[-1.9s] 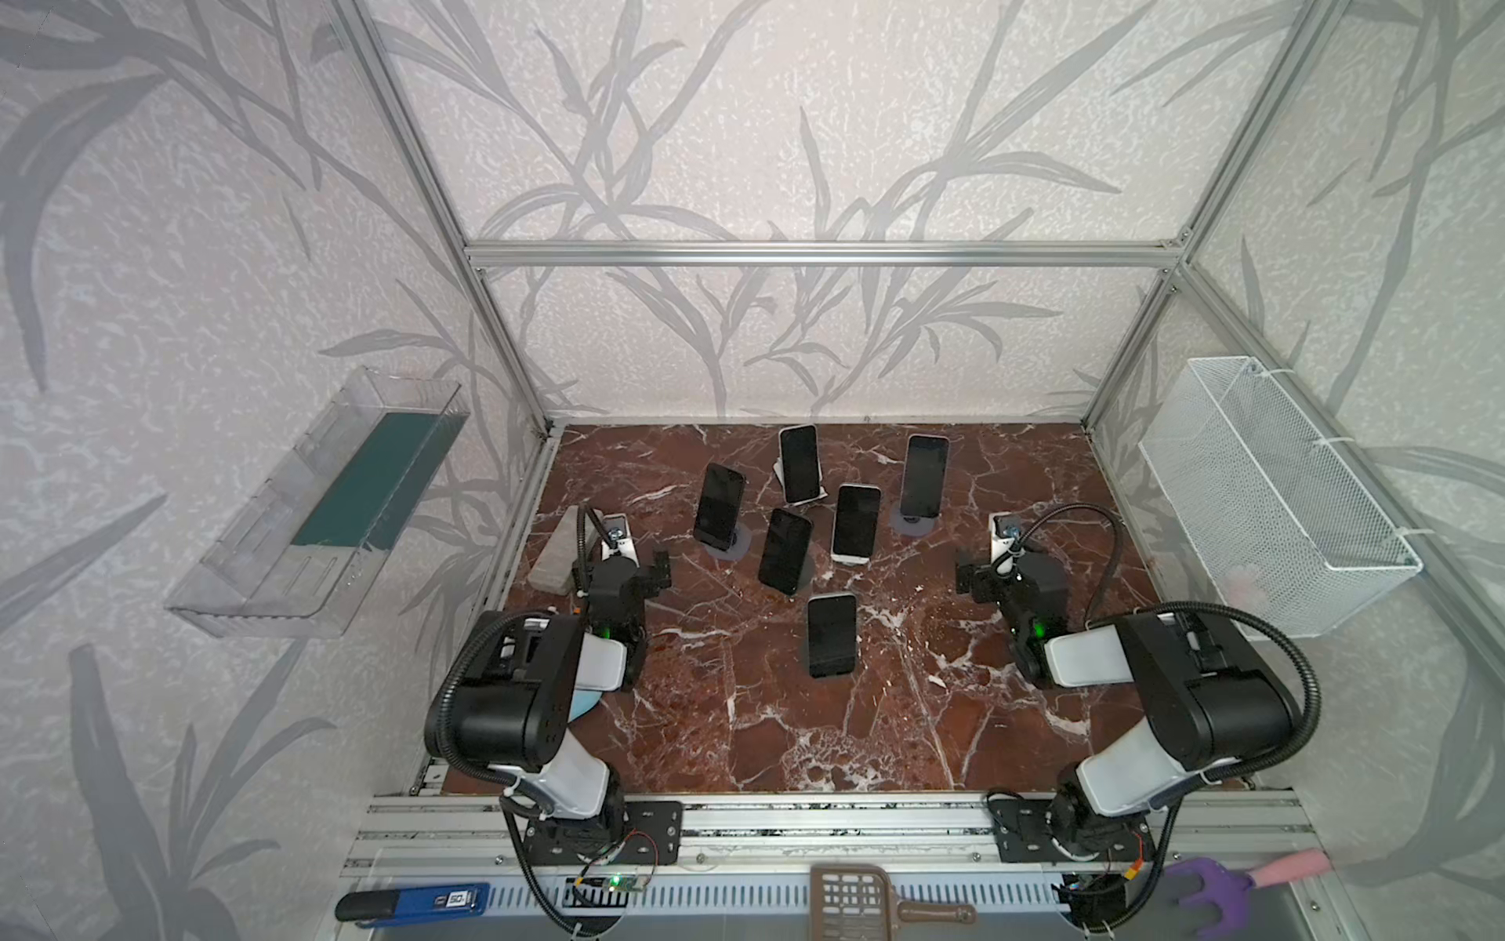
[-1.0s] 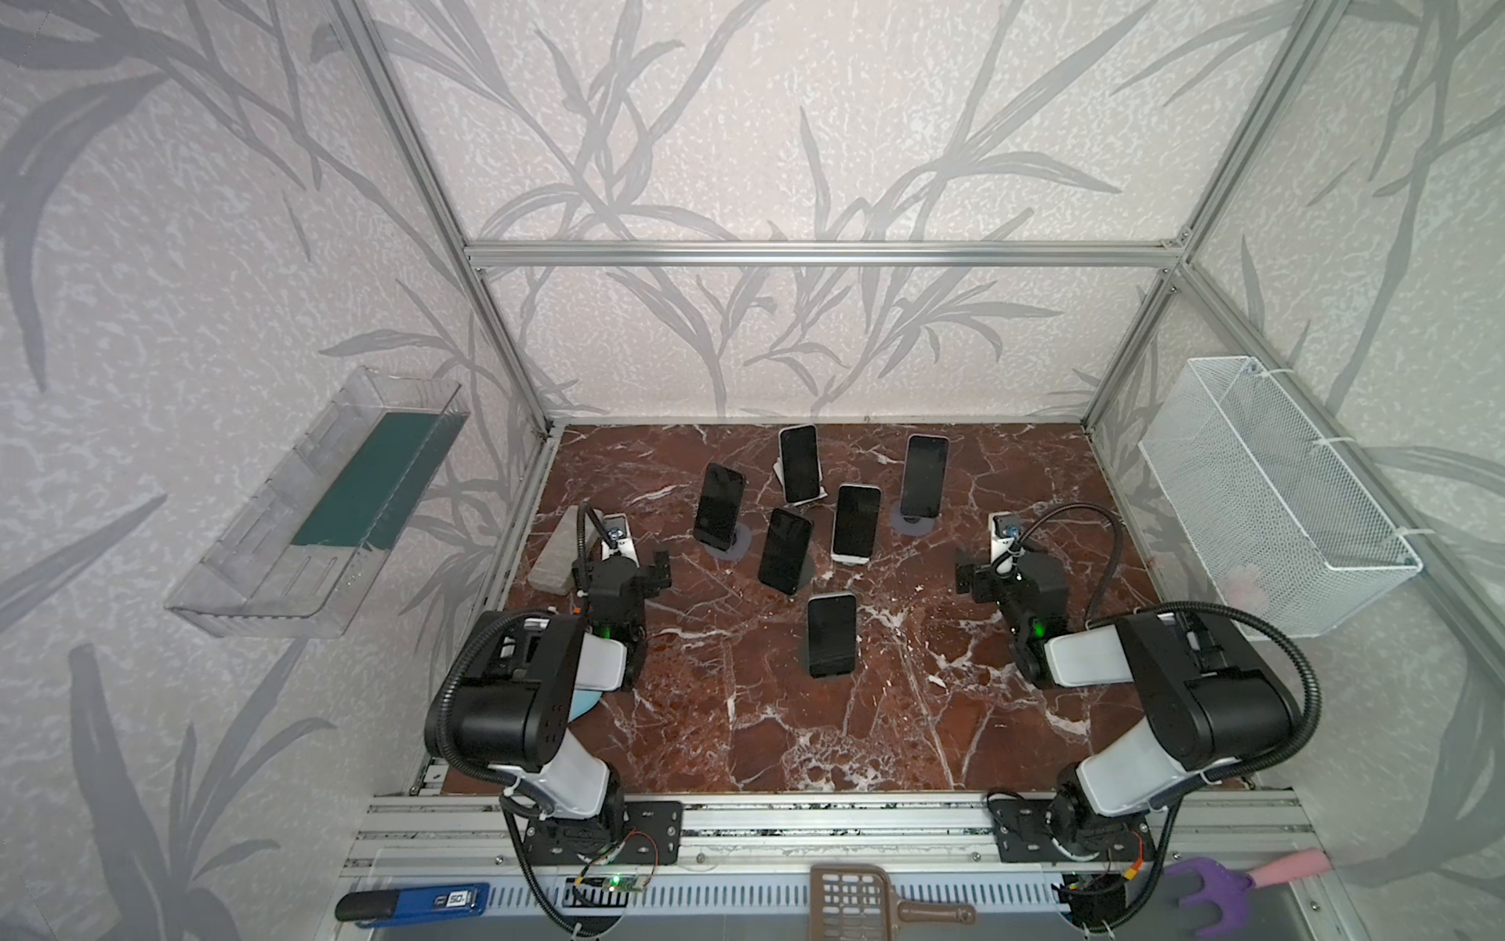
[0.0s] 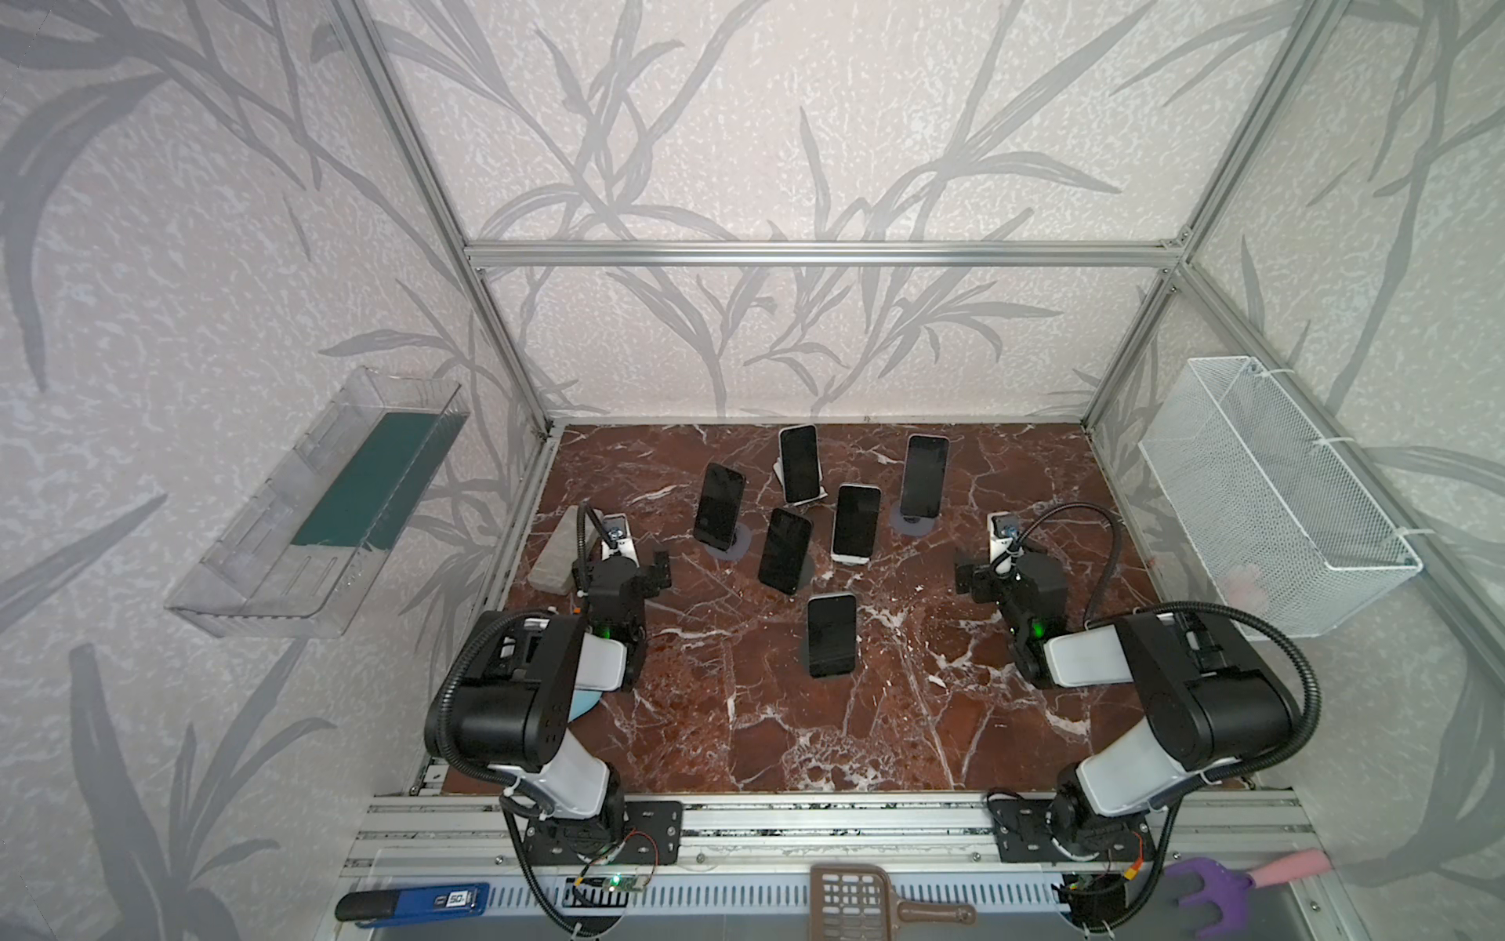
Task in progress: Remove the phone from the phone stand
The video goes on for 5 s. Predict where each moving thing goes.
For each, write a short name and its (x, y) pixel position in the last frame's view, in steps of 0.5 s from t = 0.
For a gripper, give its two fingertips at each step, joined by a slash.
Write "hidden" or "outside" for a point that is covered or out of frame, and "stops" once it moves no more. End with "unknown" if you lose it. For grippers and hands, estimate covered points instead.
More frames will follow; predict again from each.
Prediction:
robot's left gripper: (595, 550)/(652, 543) (595, 550)/(652, 543) (595, 552)/(651, 546) (596, 553)/(652, 546) (591, 541)/(649, 535) (554, 467)/(608, 436) (580, 497)/(607, 457) (624, 448)/(652, 419) (649, 469)/(685, 448) stops
robot's right gripper: (959, 545)/(1014, 537) (959, 545)/(1014, 537) (959, 545)/(1014, 537) (959, 545)/(1014, 537) (962, 537)/(1020, 530) (992, 466)/(1055, 479) (1006, 517)/(1050, 544) (988, 536)/(1037, 558) (969, 559)/(1017, 582) (965, 537)/(1005, 556) (888, 570)/(950, 568)

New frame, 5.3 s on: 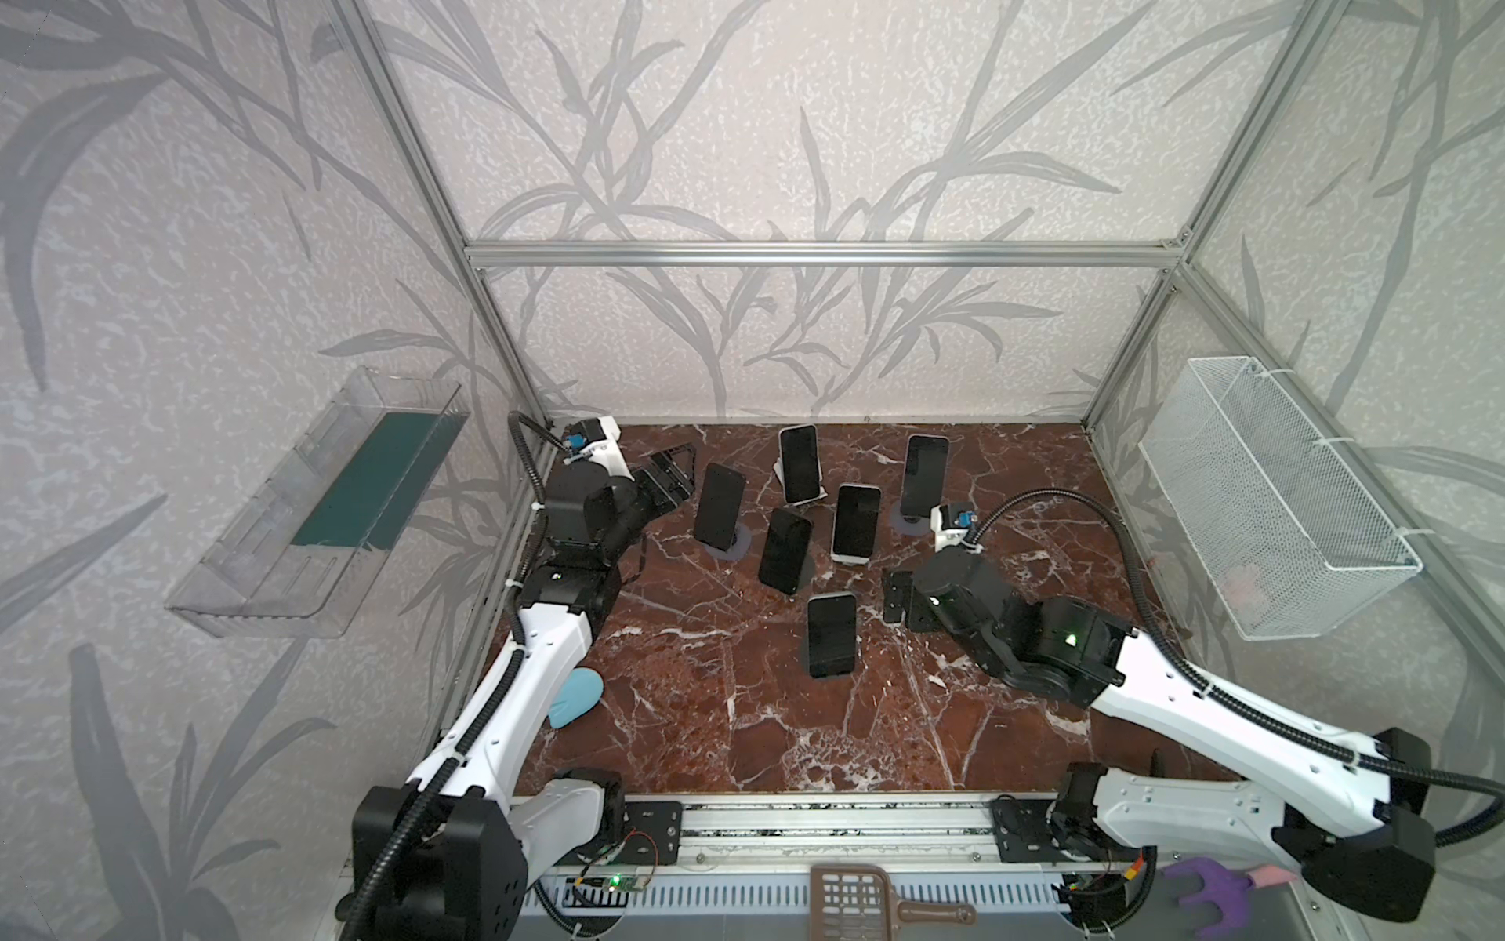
black smartphone: (830, 635) (830, 635) (830, 635) (830, 635) (830, 635) (830, 635) (829, 635) (828, 635) (840, 629) (896, 596) (976, 553)
robot's left gripper: (664, 464)/(695, 448) (682, 471)/(712, 456) (691, 475)/(719, 459) (691, 475)/(719, 459) (692, 472)/(720, 457) (694, 471)/(721, 455) (695, 469)/(721, 453) (695, 468)/(721, 452) (698, 466)/(723, 451) (715, 473)/(737, 458) (726, 472)/(747, 459)
robot's right gripper: (880, 568)/(943, 569) (830, 588)/(894, 582) (799, 603)/(862, 597) (794, 596)/(858, 595) (792, 598)/(852, 598) (793, 603)/(851, 603) (795, 604)/(849, 605) (798, 603)/(844, 603) (803, 599)/(851, 593) (851, 585)/(900, 570) (947, 521)/(999, 515)

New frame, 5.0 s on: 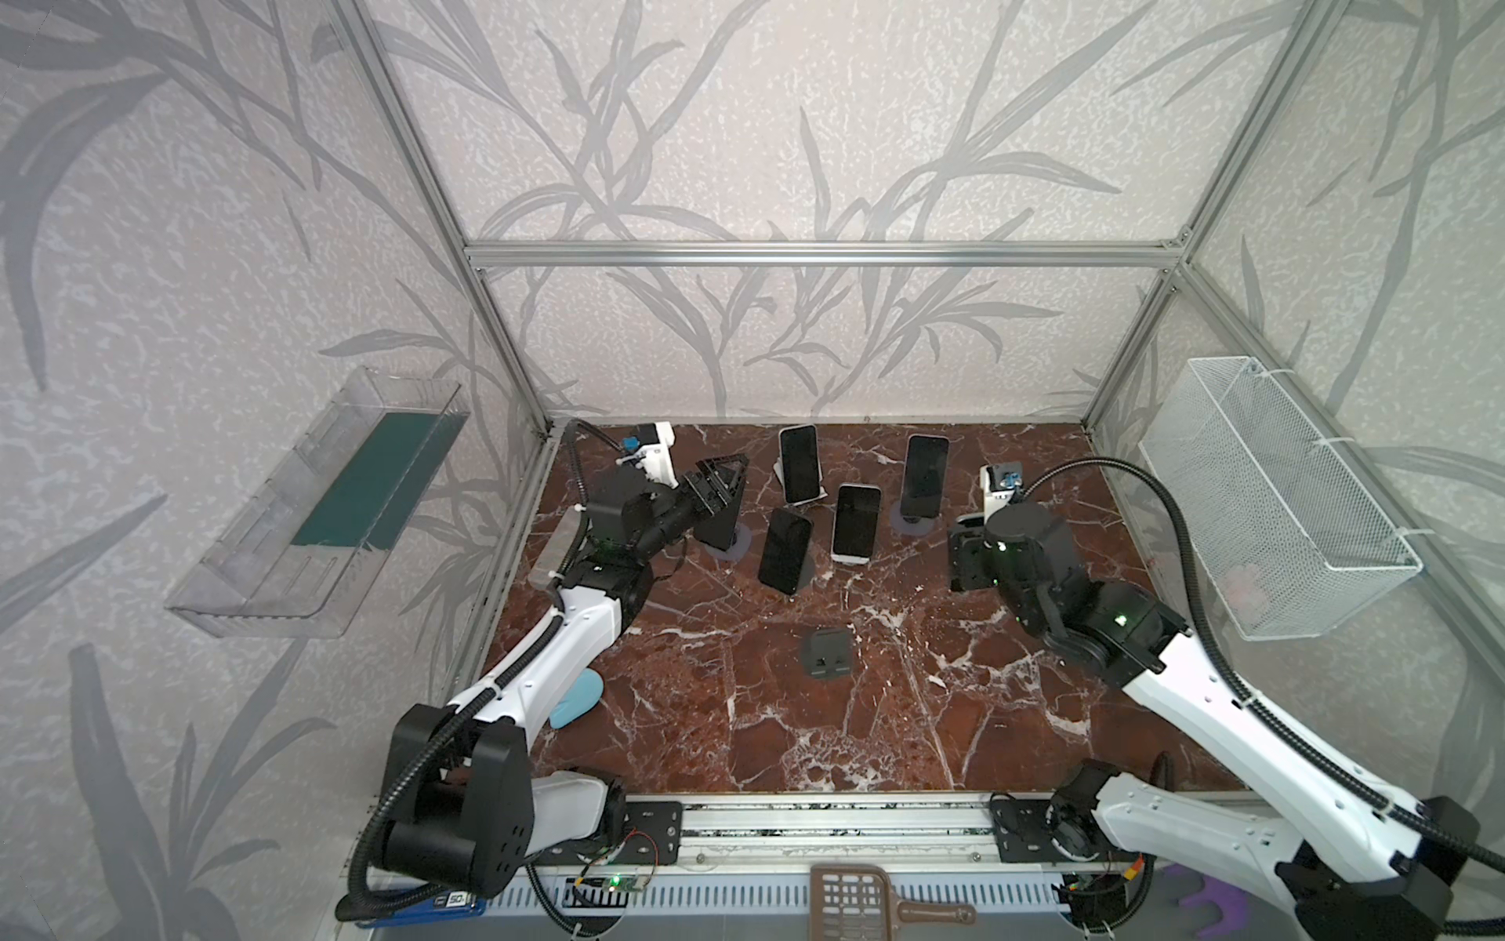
black smartphone: (976, 553) (1013, 549) (1020, 553) (1022, 538) (1018, 525) (1016, 536) (1020, 541) (1016, 544) (1016, 553) stops
robot's left gripper: (726, 472)/(747, 459) (746, 479)/(770, 470) (750, 481)/(775, 473) (750, 481)/(775, 474) (752, 483)/(776, 474) (757, 489)/(783, 481) stops
robot's right gripper: (947, 521)/(999, 515) (988, 513)/(1042, 509) (1007, 519)/(1063, 516) (1007, 503)/(1055, 507) (996, 485)/(1039, 487) (993, 499)/(1034, 499) (996, 508)/(1036, 505) (988, 516)/(1026, 513) (987, 528)/(1024, 526) stops

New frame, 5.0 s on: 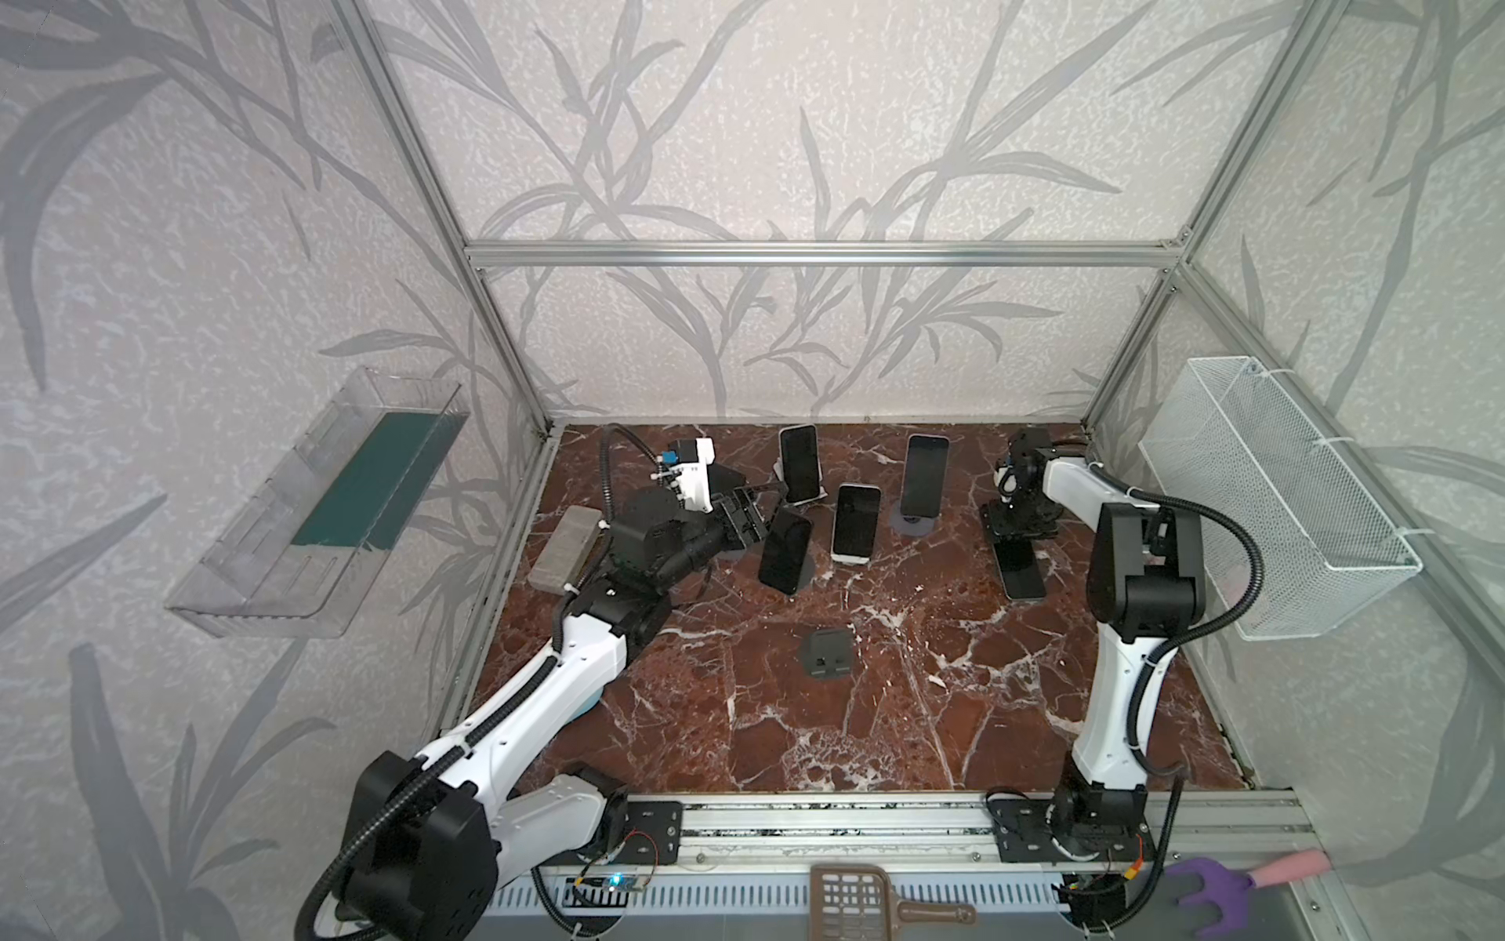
robot's left gripper: (759, 493)/(786, 488) (759, 492)/(786, 488) (760, 493)/(787, 489) (760, 491)/(786, 486) (751, 486)/(779, 480) (749, 486)/(777, 479) (737, 489)/(767, 479) (740, 493)/(768, 481) (735, 498)/(764, 485) (710, 487)/(743, 476) (713, 492)/(745, 480)
robot's right gripper: (985, 534)/(1023, 533) (983, 533)/(1022, 534) (989, 511)/(1032, 514) (978, 511)/(1031, 522) (977, 540)/(1019, 549) (968, 542)/(1010, 561) (960, 542)/(993, 556) (961, 555)/(994, 567) (939, 556)/(976, 564) (908, 481)/(957, 487) (908, 496)/(968, 502)

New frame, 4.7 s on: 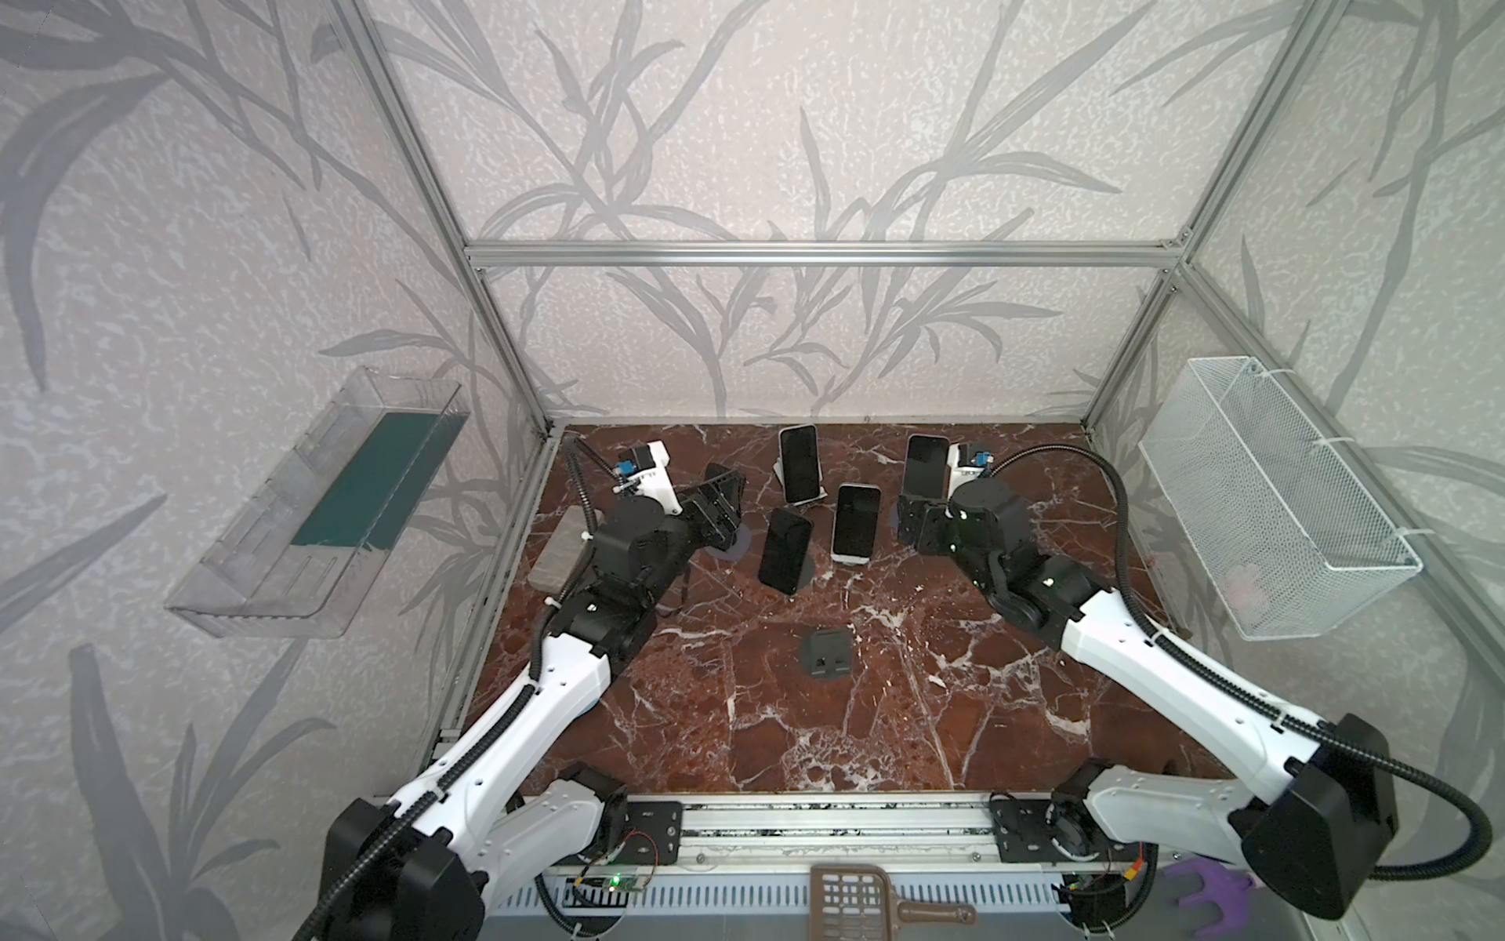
black smartphone: (924, 478) (924, 478) (924, 478) (924, 478) (924, 478) (924, 478) (924, 478) (924, 478) (924, 478) (932, 484) (953, 500)
robot's left gripper: (704, 487)/(738, 475) (717, 493)/(748, 480) (723, 496)/(753, 482) (736, 496)/(762, 485) (743, 497)/(768, 486) (753, 496)/(775, 484) (752, 494)/(774, 482) stops
robot's right gripper: (899, 493)/(951, 496) (923, 510)/(969, 511) (901, 470)/(960, 469) (892, 420)/(949, 420) (889, 431)/(943, 432) (900, 439)/(954, 444) (907, 433)/(956, 443) (902, 439)/(948, 448) (906, 437)/(944, 442) (905, 428)/(944, 432) (932, 447)/(974, 450)

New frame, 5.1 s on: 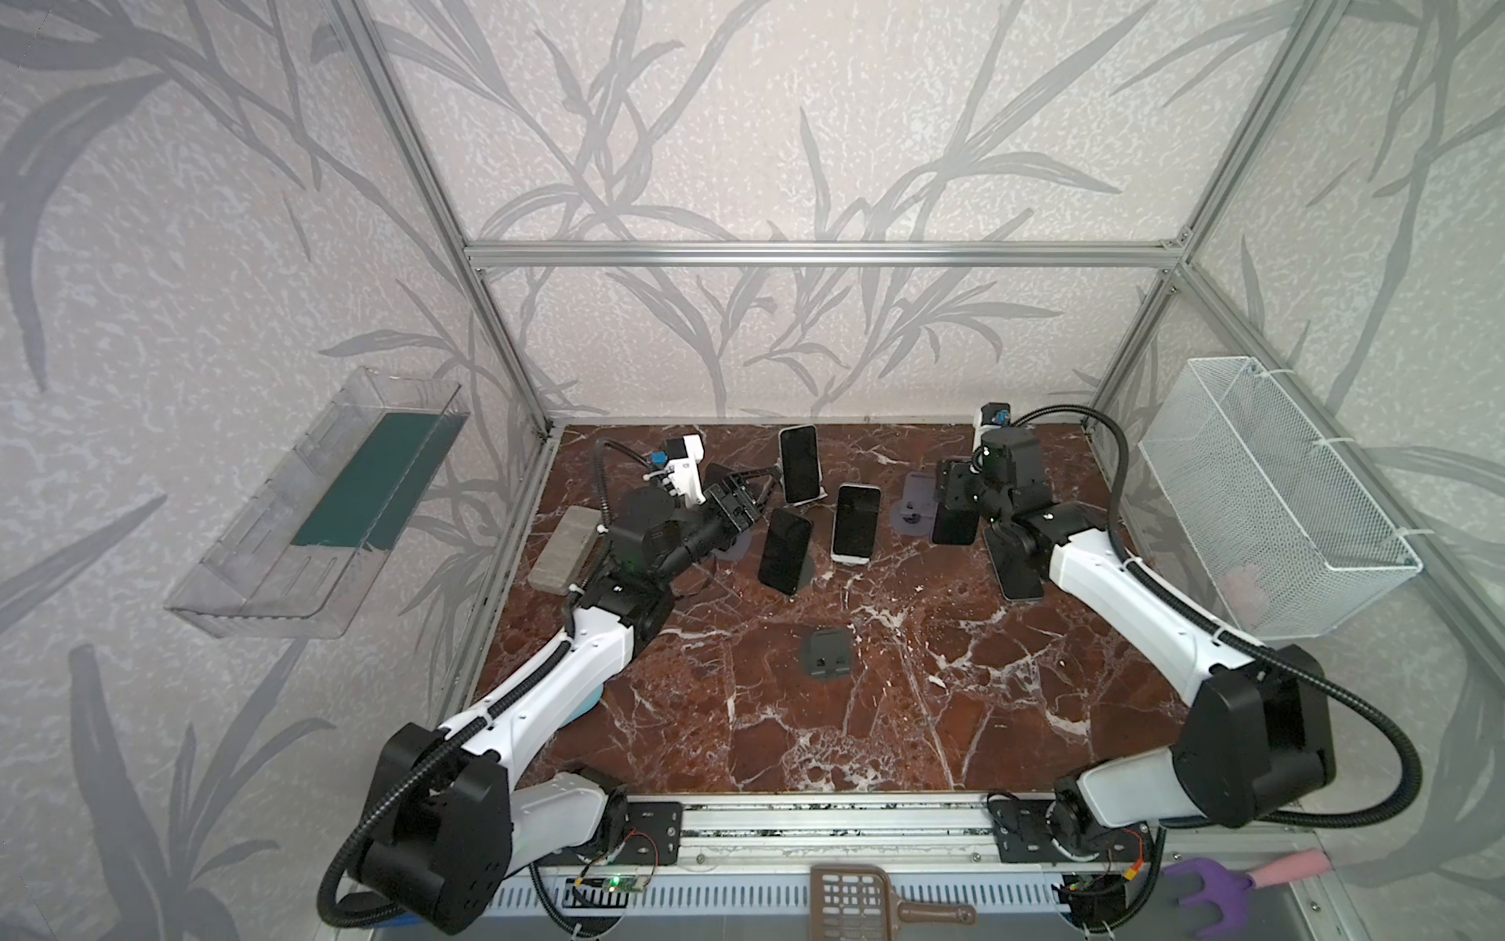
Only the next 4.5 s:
black smartphone: (957, 503) (986, 572) (990, 578) (989, 574) (978, 578) (972, 569) stops
robot's left gripper: (762, 485)/(779, 472) (792, 501)/(808, 490) stops
robot's right gripper: (939, 458)/(981, 461) (967, 533)/(1011, 534) (971, 536)/(1014, 538) (967, 534)/(1008, 534) (955, 538)/(994, 536) (945, 530)/(981, 528) (938, 529)/(974, 526) stops

